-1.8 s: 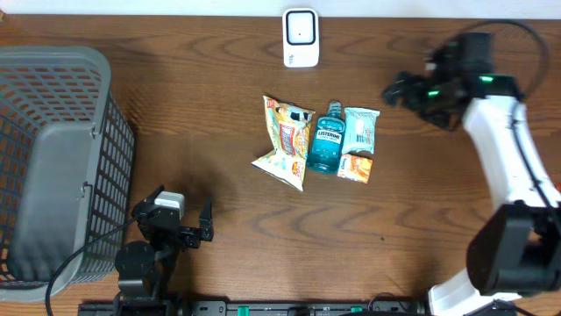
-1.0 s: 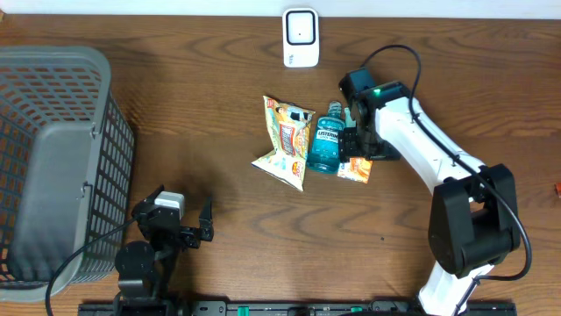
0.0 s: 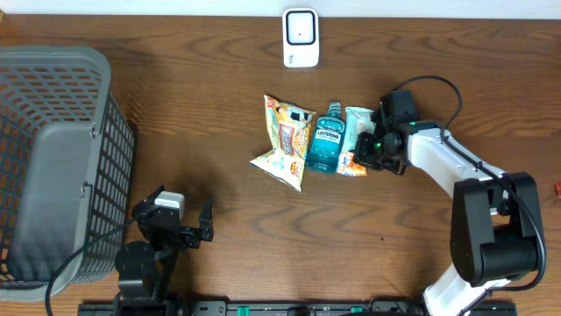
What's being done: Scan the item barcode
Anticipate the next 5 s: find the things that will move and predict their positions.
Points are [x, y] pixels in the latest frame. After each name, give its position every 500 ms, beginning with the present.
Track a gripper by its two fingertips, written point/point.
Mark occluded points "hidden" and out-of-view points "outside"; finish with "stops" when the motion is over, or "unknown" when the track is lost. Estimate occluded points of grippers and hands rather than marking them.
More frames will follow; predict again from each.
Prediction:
small orange packet: [352, 164] [355, 190] [350, 209] [338, 226] [329, 212] [323, 178] [316, 144] [311, 72] [293, 42] [298, 28] [299, 26]
robot's right gripper: [357, 159]/[357, 159] [363, 188]/[363, 188] [359, 209]/[359, 209] [341, 226]/[341, 226] [331, 237]/[331, 237] [320, 235]/[320, 235] [326, 131]/[326, 131] [320, 62]/[320, 62] [302, 36]/[302, 36] [307, 16]/[307, 16] [304, 17]/[304, 17]

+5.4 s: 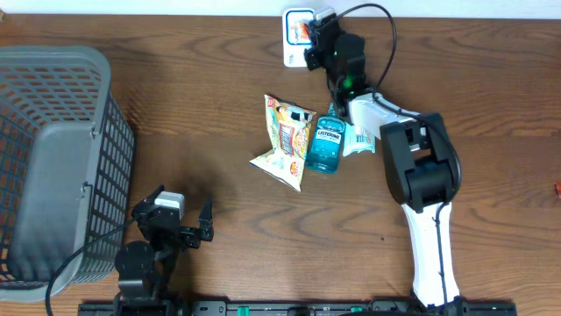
blue Listerine mouthwash bottle: [326, 140] [326, 140] [326, 140] [326, 140] [326, 140] [326, 140] [326, 140] [324, 140] [308, 138] stops
yellow snack bag: [284, 142] [284, 142] [284, 142] [284, 142] [284, 142] [284, 142] [284, 142] [284, 142] [268, 140] stops
robot's right gripper: [310, 24]/[310, 24] [419, 19]/[419, 19] outside outside [498, 46]/[549, 59] [373, 97]/[410, 92] [350, 131]/[390, 111] [338, 147]/[370, 126] [336, 144]/[363, 125] [346, 139]/[371, 129] [359, 138]/[365, 136]

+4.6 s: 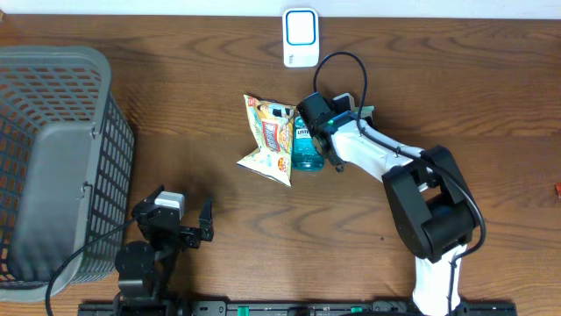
pale teal wipes pack: [357, 129] [361, 129] [351, 133] [324, 149] [307, 147] [310, 177] [313, 208] [318, 198] [324, 161] hidden hidden
robot's right gripper: [349, 139]/[372, 131] [363, 137]/[364, 137] [338, 142]/[338, 142] [323, 153]/[323, 153] [311, 147]/[311, 147] [307, 167]/[307, 167] [320, 213]/[320, 213] [325, 229]/[325, 229] [322, 171]/[322, 171] [337, 131]/[337, 131] [325, 78]/[325, 78]

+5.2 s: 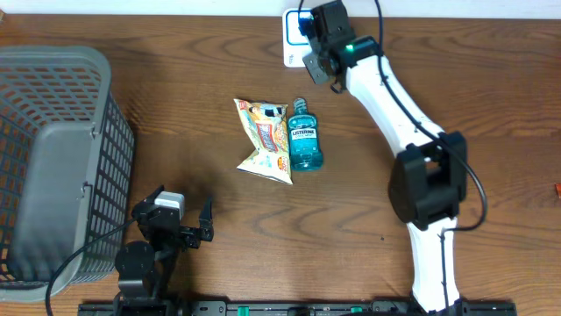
pale teal wipes pack: hidden hidden hidden [469, 81] [529, 147] [517, 143] [511, 138] stops
robot's right gripper: [322, 58]/[322, 58] [314, 50]/[314, 50] [332, 61]/[332, 61] [437, 87]/[437, 87] [524, 143]/[524, 143] [522, 134]/[559, 155] [545, 106]/outside [408, 74]/[451, 92] [286, 119]/[325, 114] [291, 141]/[323, 130] [311, 132]/[315, 131]

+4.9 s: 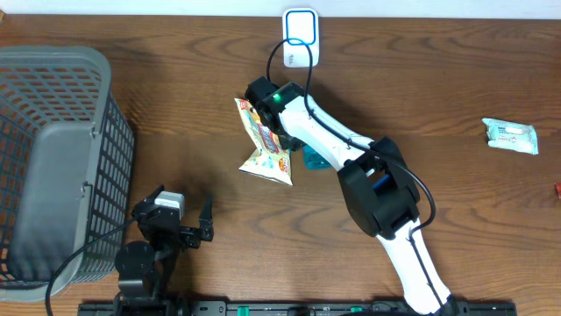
blue Listerine mouthwash bottle: [312, 136] [322, 132] [318, 135] [317, 144] [316, 153] [336, 145] [333, 142] stops
robot's right gripper: [304, 138]/[317, 133] [315, 130]/[318, 128] [314, 133]/[317, 133] [303, 140]/[306, 139] [310, 149]/[313, 148] [343, 137]/[346, 135] [327, 136]/[330, 135] [324, 143]/[338, 137] [316, 149]/[347, 137] [332, 126]/[379, 115] [329, 165]/[367, 157]

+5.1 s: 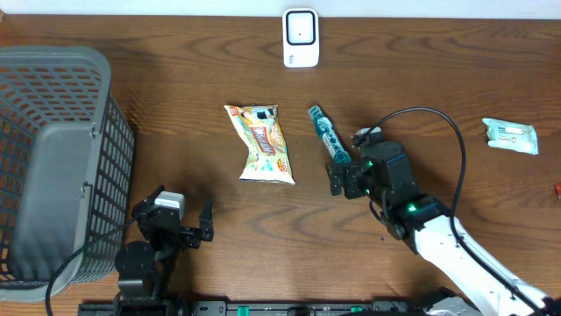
blue Listerine mouthwash bottle: [331, 140] [331, 140] [339, 140] [336, 137] [331, 134] [325, 131] [351, 73] [341, 35] [343, 25] [349, 21] [354, 18]
robot's right gripper: [326, 164]/[364, 156] [322, 158]/[356, 151] [339, 158]/[350, 156] [326, 170]/[335, 163] [313, 208]/[318, 199] [332, 154]/[343, 146] [361, 97]/[373, 91] [349, 49]/[356, 41] [324, 33]/[328, 25] [334, 33]/[336, 25] [397, 39]/[400, 31]

